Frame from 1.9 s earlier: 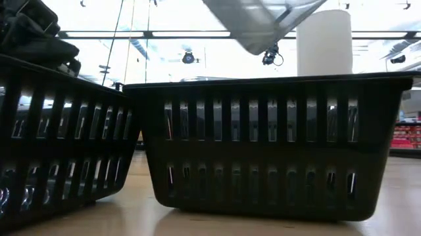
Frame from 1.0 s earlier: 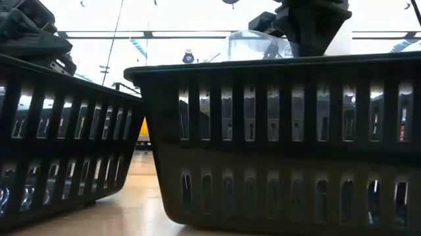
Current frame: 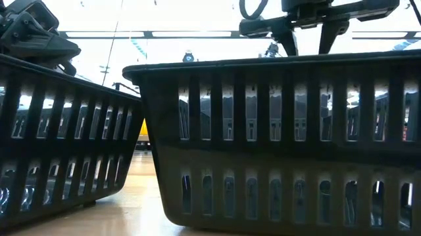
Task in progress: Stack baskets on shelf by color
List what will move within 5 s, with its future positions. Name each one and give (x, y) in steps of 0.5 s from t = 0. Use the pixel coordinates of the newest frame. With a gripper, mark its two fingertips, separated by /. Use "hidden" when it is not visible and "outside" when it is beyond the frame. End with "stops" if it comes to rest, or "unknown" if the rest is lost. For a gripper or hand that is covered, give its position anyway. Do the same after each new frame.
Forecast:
clear plastic basket: (255, 121) (250, 121) (242, 121) (241, 121) (241, 121) (241, 121) (241, 120) (241, 106) (240, 76) (239, 58) (238, 28)
stack of clear plastic baskets: (254, 130) (249, 130) (242, 130) (241, 130) (241, 130) (241, 130) (241, 129) (241, 116) (240, 88) (239, 69) (238, 39)
robot's left gripper: (79, 52)/(77, 50) (79, 52)/(77, 50) (79, 53)/(77, 50) (80, 53)/(77, 49) (39, 56)/(33, 52) (75, 63)/(72, 60) (76, 66)/(73, 63) (76, 66)/(73, 63) (76, 66)/(74, 63) (76, 66)/(74, 63) (93, 38)/(92, 36)
robot's right gripper: (316, 84)/(300, 85) (298, 90)/(297, 90) (284, 90)/(274, 89) (233, 43)/(233, 48) (223, 52)/(226, 61) (217, 97)/(221, 102) (239, 124)/(239, 124) (247, 105)/(247, 105) (241, 81)/(241, 81) (239, 51)/(239, 52) (237, 25)/(237, 25)

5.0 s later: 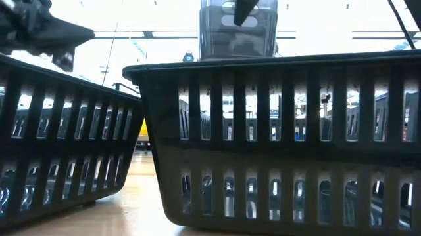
clear plastic basket: (238, 28) (234, 45) (229, 61) (220, 90) (203, 103) (193, 105) stops
stack of clear plastic baskets: (238, 39) (234, 54) (229, 70) (220, 98) (203, 109) (193, 111) stops
robot's left gripper: (93, 38)/(92, 36) (100, 25)/(99, 24) stops
robot's right gripper: (237, 25)/(237, 25) (233, 38)/(233, 38) (230, 49)/(230, 49) (227, 82)/(227, 82) (209, 97)/(209, 97) (197, 97)/(197, 97) (185, 106)/(185, 105) (183, 104)/(184, 105) (177, 79)/(181, 80) (232, 81)/(233, 81) (220, 110)/(223, 109)

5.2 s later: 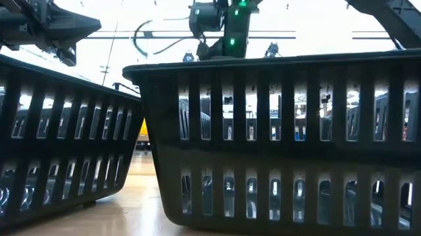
black slotted basket: (295, 142) (295, 142) (295, 142) (295, 142) (295, 142) (295, 142) (295, 142) (295, 142) (295, 142) (295, 142) (280, 141)
black slotted basket: (53, 141) (53, 141) (53, 141) (53, 141) (53, 141) (53, 141) (53, 141) (55, 134) (99, 84) (167, 16) (176, 20)
robot's left gripper: (100, 25)/(99, 24) (100, 36)/(100, 36) (94, 61)/(93, 60) (85, 59)/(80, 53) (83, 47)/(67, 29) (82, 52)/(55, 27) (108, 101)/(77, 89) (100, 137)/(83, 136) (135, 64)/(133, 64) outside outside
robot's right gripper: (226, 102)/(230, 101) (212, 57)/(215, 59) (207, 35)/(209, 46) (261, 50)/(253, 65) (318, 98)/(300, 105) (324, 88)/(309, 92) (329, 37)/(315, 46) (344, 24)/(328, 33) (397, 8)/(373, 21) outside/(405, 6) outside

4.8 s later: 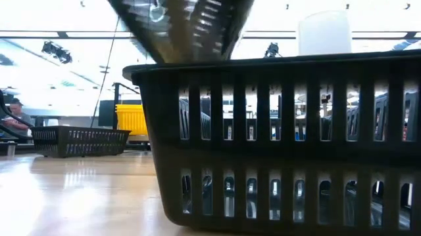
black slotted basket: (295, 142) (256, 139) (252, 138) (260, 139) stops
black slotted basket: (181, 7) (169, 39) (220, 91) (258, 117) stops
black slotted basket: (80, 141) (80, 141) (80, 141) (80, 141) (80, 141) (80, 141) (76, 141) (71, 140) (90, 67) (133, 8) hidden
robot's left gripper: outside outside outside (171, 67)/(156, 68) (127, 119)/(124, 120) (114, 119)/(117, 121) (97, 135)/(99, 138) (72, 140)/(72, 140) (79, 76)/(78, 75) outside outside
robot's right gripper: outside/(407, 2) outside outside outside/(380, 2) (356, 8)/(340, 18) (344, 10)/(329, 20) (342, 7)/(327, 18) (342, 6)/(327, 17) (340, 5)/(325, 16) (339, 4)/(324, 15) (360, 5)/(345, 12)

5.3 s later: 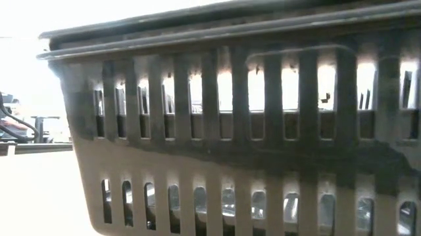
black slotted basket: (260, 139) (260, 139) (260, 139) (256, 138) (246, 137) (237, 136) (234, 136) stops
black slotted basket: (258, 117) (258, 117) (258, 117) (254, 116) (244, 116) (236, 115) stops
black slotted basket: hidden hidden hidden (138, 19) (146, 34) (183, 63) (232, 94) stops
robot's left gripper: outside outside outside (183, 40)/(181, 42) (163, 37)/(158, 44) (169, 68)/(159, 81) (191, 35)/(158, 67) outside (89, 24)/(75, 20) outside outside
robot's right gripper: outside (364, 14)/(357, 16) (377, 8)/(370, 13) (369, 7)/(364, 12) (368, 3)/(362, 9) (368, 3)/(362, 8) outside/(361, 4) (312, 11)/(308, 20) outside outside outside

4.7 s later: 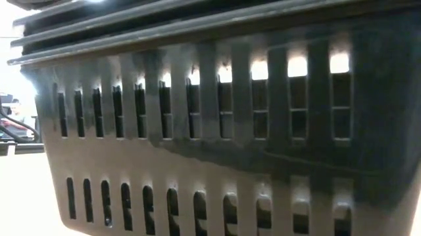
black slotted basket: (234, 136) (234, 136) (235, 136) (253, 144) (264, 143) (259, 132) (237, 100) (253, 98) (253, 105) (250, 112) (248, 119)
black slotted basket: (233, 115) (233, 115) (234, 116) (252, 130) (264, 134) (258, 126) (236, 96) (254, 94) (253, 101) (250, 109) (248, 116)
black slotted basket: (232, 94) (232, 94) (233, 95) (252, 115) (264, 125) (256, 121) (236, 91) (255, 89) (254, 97) (251, 105) (248, 113)
robot's left gripper: outside (100, 13)/(100, 13) (92, 22)/(92, 22) (84, 24)/(83, 23) (85, 21)/(83, 19) stops
robot's right gripper: outside outside/(174, 37) outside/(170, 48) (269, 130)/(254, 130) (292, 152)/(290, 151) (275, 126)/(274, 126) (252, 98)/(252, 98) (264, 93)/(263, 93) (262, 102)/(262, 102) (251, 110)/(251, 109) (247, 112)/(247, 112)

